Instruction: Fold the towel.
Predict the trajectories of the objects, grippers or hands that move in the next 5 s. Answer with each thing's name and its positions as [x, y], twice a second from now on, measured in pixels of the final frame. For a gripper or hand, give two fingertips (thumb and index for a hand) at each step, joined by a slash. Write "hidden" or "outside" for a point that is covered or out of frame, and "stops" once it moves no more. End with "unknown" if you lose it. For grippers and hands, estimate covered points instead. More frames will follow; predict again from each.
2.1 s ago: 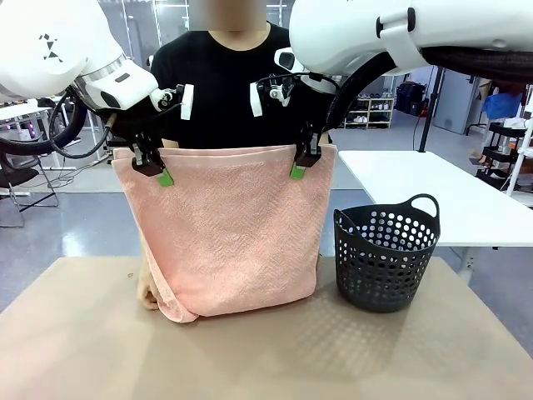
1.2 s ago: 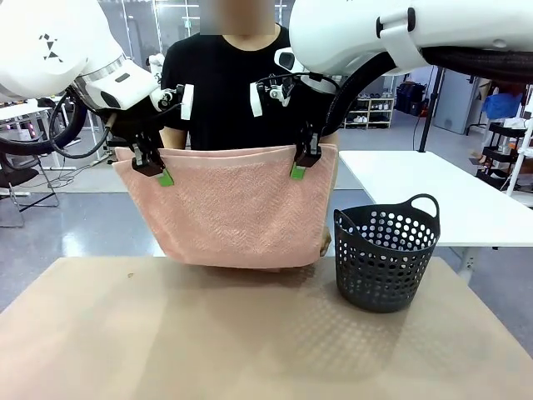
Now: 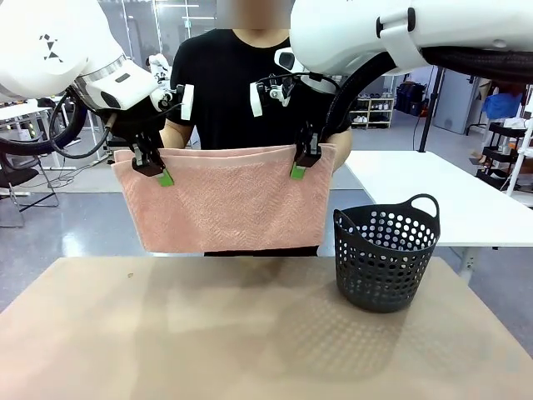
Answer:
pink towel: [227, 198] [225, 194] [227, 198] [227, 198] [227, 198] [230, 196] [235, 192] [231, 199] [222, 233] [220, 308] [220, 307]
hand on the left: [158, 179]/[150, 191] [133, 149]/[107, 162] [122, 147]/[112, 170] [122, 146]/[123, 167] [122, 145]/[131, 165] [125, 146]/[132, 163] [129, 146]/[138, 157] [125, 157]/[136, 167] [137, 217]/[131, 225] [144, 302]/[112, 320] [166, 292]/[142, 294]
hand on the right: [318, 177]/[321, 192] [327, 148]/[354, 161] [324, 145]/[331, 162] [323, 145]/[326, 160] [321, 144]/[322, 158] [323, 142]/[323, 155] [335, 142]/[327, 151] [335, 156]/[323, 166] [305, 209]/[303, 218] [293, 285]/[314, 309] [291, 279]/[305, 286]
robot's left gripper: [170, 183]/[170, 182] [170, 183]/[170, 182] [170, 183]/[170, 182] [170, 183]/[170, 182] [170, 184]/[170, 181] [164, 184]/[167, 161] [136, 147]/[136, 118] [57, 157]/[42, 138] [54, 157]/[34, 144] stops
robot's right gripper: [295, 176]/[295, 177] [295, 176]/[295, 177] [295, 176]/[295, 177] [295, 176]/[295, 177] [295, 175]/[295, 178] [294, 156]/[297, 179] [306, 113]/[305, 140] [402, 120]/[383, 134] [407, 135]/[382, 145] stops

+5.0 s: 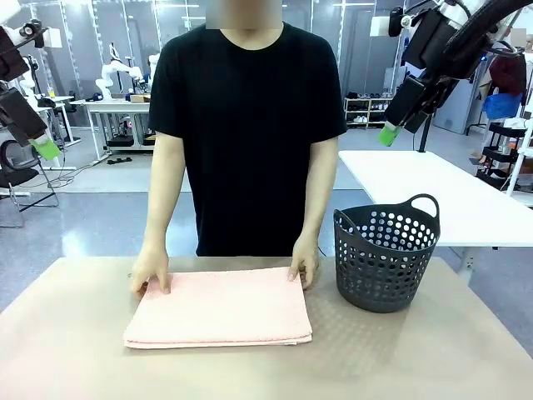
pink towel: [220, 307] [226, 302] [236, 300] [248, 301] [255, 309] [246, 339] [245, 348] stops
black perforated basket: [386, 256] [386, 256] [386, 256] [386, 256] [386, 256] [386, 256] [386, 256] [386, 256] [381, 246] [390, 206] [414, 164]
hand on the left: [166, 292]/[142, 294] [194, 257]/[177, 262] [221, 240]/[211, 247] [247, 236]/[244, 245] [247, 233]/[248, 242] [180, 241]/[176, 247] [171, 254]/[166, 261] [179, 259]/[173, 268] [204, 259]/[196, 271] [244, 252]/[235, 262] [304, 237]/[292, 244]
hand on the right: [291, 279]/[305, 286] [286, 278]/[300, 284] [282, 277]/[297, 284] [278, 276]/[295, 284] [272, 282]/[293, 291] [270, 303]/[291, 313] [286, 284]/[299, 294] [324, 236]/[332, 240] [354, 202]/[364, 205] [370, 178]/[373, 182] [385, 148]/[385, 155]
robot's left gripper: [54, 157]/[33, 144] [54, 157]/[33, 144] [54, 157]/[33, 144] [54, 157]/[33, 144] [54, 157]/[33, 144] [54, 157]/[33, 144] [54, 157]/[33, 144] [54, 157]/[33, 144] [54, 157]/[33, 144] [54, 157]/[33, 144] [83, 172]/[62, 165]

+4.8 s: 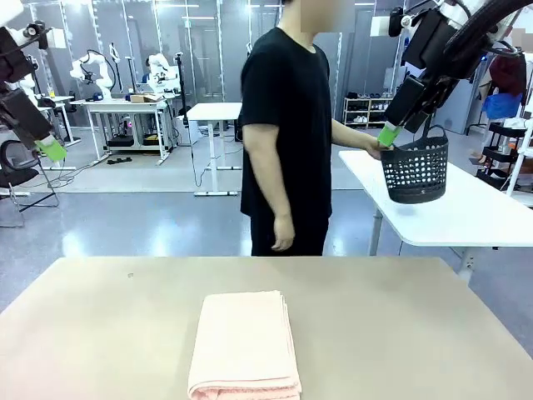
hand on the left: [291, 242]/[278, 249] [325, 229]/[314, 236] [337, 225]/[326, 233] [347, 231]/[335, 240] [357, 238]/[344, 247] [357, 235]/[345, 245] [346, 218]/[334, 227] [343, 206]/[333, 214] [348, 207]/[337, 216] [352, 212]/[341, 221] [354, 215]/[343, 224]
hand on the right: [386, 149]/[384, 157] [385, 147]/[386, 152] [391, 148]/[395, 155] outside outside outside outside outside outside outside outside
robot's left gripper: [59, 159]/[39, 147] [131, 216]/[107, 217] [199, 280]/[173, 290] [228, 306]/[204, 321] [226, 316]/[201, 331] [228, 322]/[202, 337] [223, 321]/[196, 338] [214, 324]/[187, 343] [220, 325]/[194, 347] [229, 332]/[216, 344] [227, 338]/[224, 340]

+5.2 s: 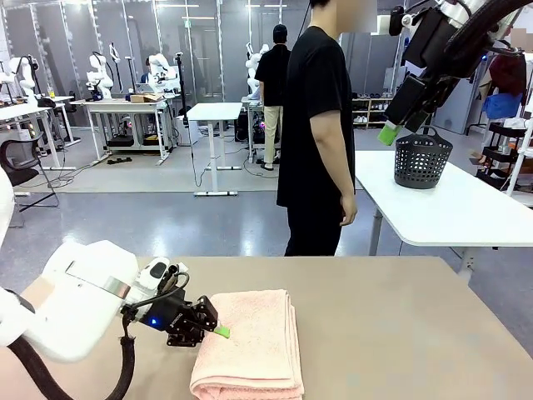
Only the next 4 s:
pink towel: [249, 347] [249, 347] [231, 346] [186, 344] [144, 341] [102, 338] [60, 335] stops
robot's left gripper: [226, 338]/[224, 340] [226, 337]/[224, 339] [227, 336]/[223, 339] [185, 332]/[182, 336] [83, 341]/[80, 344] [41, 334]/[37, 338] [31, 327]/[21, 335] [24, 315]/[8, 325] [12, 294]/outside

